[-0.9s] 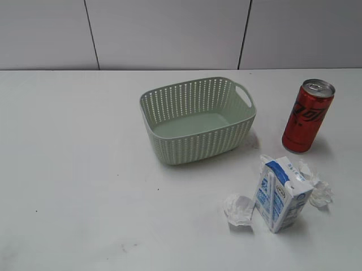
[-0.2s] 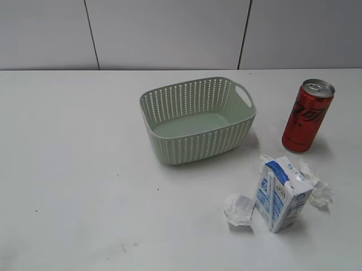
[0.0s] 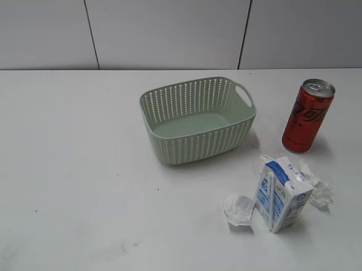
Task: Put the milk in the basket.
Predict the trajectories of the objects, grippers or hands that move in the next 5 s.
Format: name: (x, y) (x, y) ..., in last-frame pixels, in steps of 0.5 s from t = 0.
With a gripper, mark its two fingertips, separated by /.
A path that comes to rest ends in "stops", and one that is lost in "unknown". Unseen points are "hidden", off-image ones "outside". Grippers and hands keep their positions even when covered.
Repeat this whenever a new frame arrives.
blue and white milk carton: (283, 195) (283, 195) (283, 195) (283, 195) (283, 194) (279, 146) (248, 64) (222, 56) (205, 87) (191, 113) (191, 113)
robot's right gripper: outside outside (335, 165)/outside (273, 184)/(305, 171) (271, 202)/(295, 193) (271, 170)/(290, 164) (240, 34)/(260, 30) (196, 73)/(212, 69) (186, 115)/(201, 110) (178, 103)/(205, 94) (257, 6)/outside

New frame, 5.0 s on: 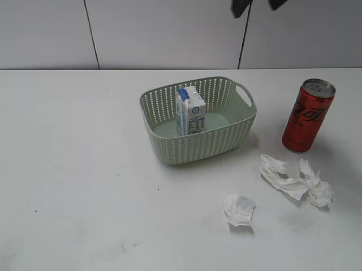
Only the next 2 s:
robot's right gripper: (245, 11)/(278, 4) outside outside outside outside

